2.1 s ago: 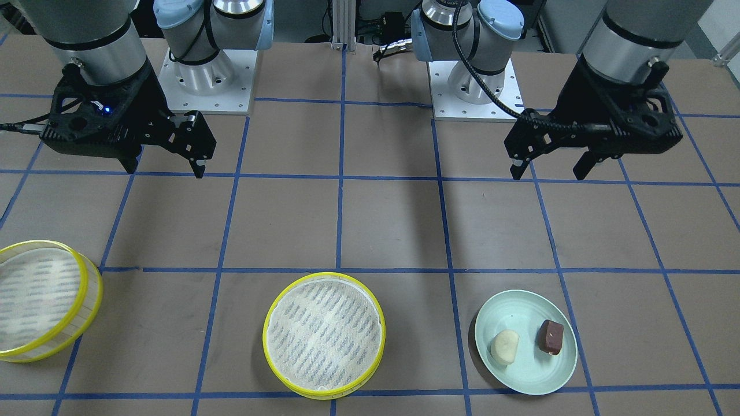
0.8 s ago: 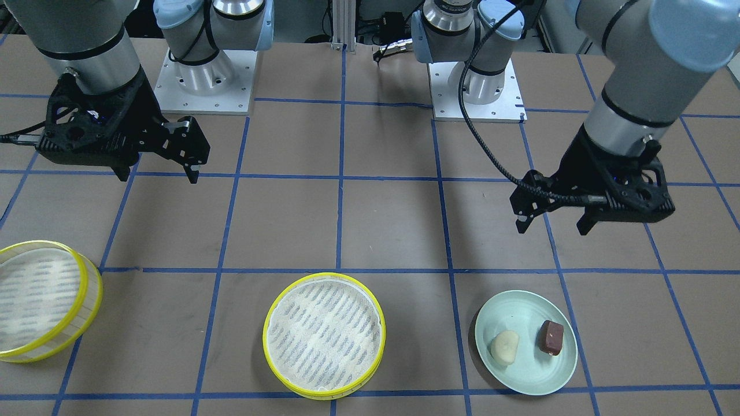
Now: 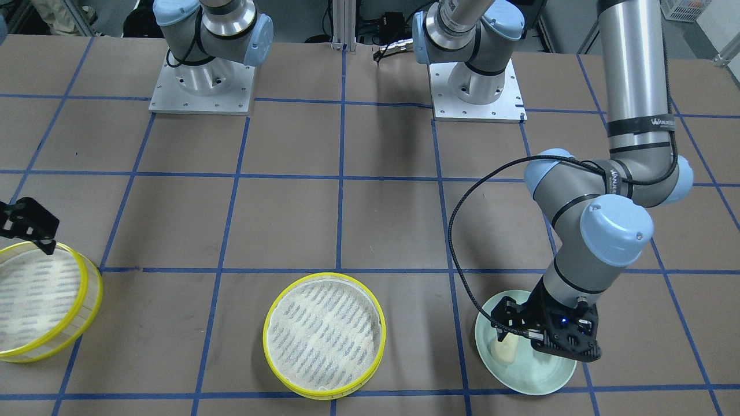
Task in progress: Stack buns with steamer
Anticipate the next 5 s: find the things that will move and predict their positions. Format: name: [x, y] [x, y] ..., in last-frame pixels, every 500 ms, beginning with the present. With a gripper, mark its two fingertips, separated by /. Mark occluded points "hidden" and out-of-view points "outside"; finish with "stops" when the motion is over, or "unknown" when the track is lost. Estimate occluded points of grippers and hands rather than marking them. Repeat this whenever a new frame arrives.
white bun: [504, 347] [509, 354] [511, 361] [441, 353] [391, 347] [376, 343] [360, 340] [349, 337] stops
yellow-rimmed steamer tray: [38, 300] [38, 300] [38, 300] [38, 300] [38, 300] [38, 300] [38, 300] [38, 300] [37, 297] [67, 306] [133, 312]
robot's left gripper: [550, 349]/[501, 338] [529, 358]/[489, 347] [516, 363]/[505, 361] [464, 361]/[457, 361] [374, 343]/[369, 344] [363, 336]/[339, 338] [375, 333]/[331, 336] [398, 335]/[351, 335] [494, 344]/[444, 342] [563, 349]/[514, 343] [586, 351]/[538, 341]
robot's right gripper: [49, 250]/outside outside outside outside outside outside outside outside outside [11, 310]/[6, 310] [141, 316]/[136, 316]

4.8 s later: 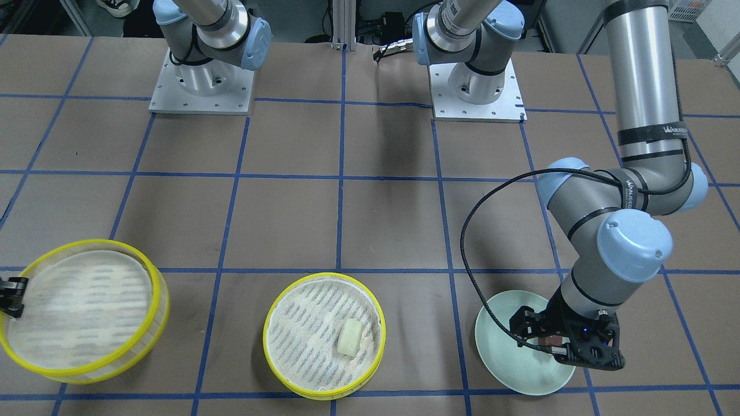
brown bun: [550, 336] hidden hidden hidden [461, 326] [415, 319] [364, 312] [363, 321] [362, 329] stops
yellow-rimmed steamer tray: [84, 311] [186, 313] [287, 315] [317, 319] [326, 323] [326, 325] stops
robot's left gripper: [583, 351]/[534, 342] [576, 350]/[532, 340] [556, 350]/[541, 347] [544, 355]/[536, 355] [480, 342]/[474, 343] [411, 327]/[405, 329] [366, 325]/[361, 327] [375, 317]/[339, 329] [383, 307]/[342, 318] [470, 289]/[419, 292] [549, 248]/[493, 249]
robot's right gripper: [75, 317]/[70, 317] [196, 309]/[192, 309] [244, 301]/[240, 300] [267, 303]/[262, 303] [270, 310]/[265, 309] [266, 308]/[262, 307] [267, 311]/[263, 310] [267, 313]/[262, 312] [276, 315]/[247, 309] [247, 278]/[192, 274] [213, 175]/[151, 177]

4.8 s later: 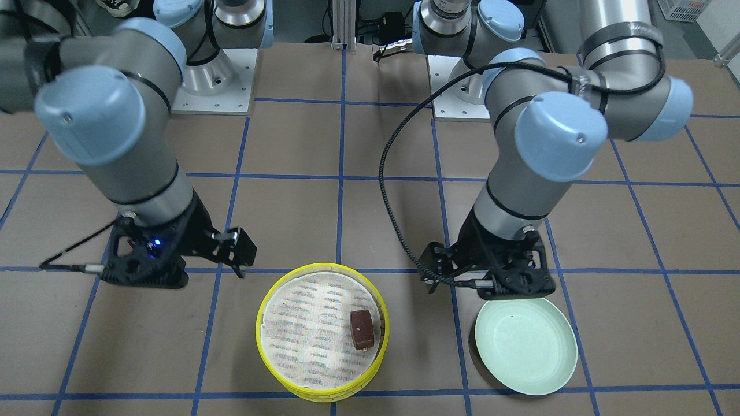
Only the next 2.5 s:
robot's left gripper: [521, 272]/[467, 275] [567, 218]/[509, 219] [576, 184]/[516, 186] [579, 183]/[520, 185] [585, 188]/[527, 190] [582, 190]/[525, 193]
robot's right gripper: [223, 222]/[163, 223] [207, 159]/[143, 160] [203, 155]/[139, 155] [201, 145]/[137, 145] [198, 100]/[134, 101] [198, 111]/[135, 111]

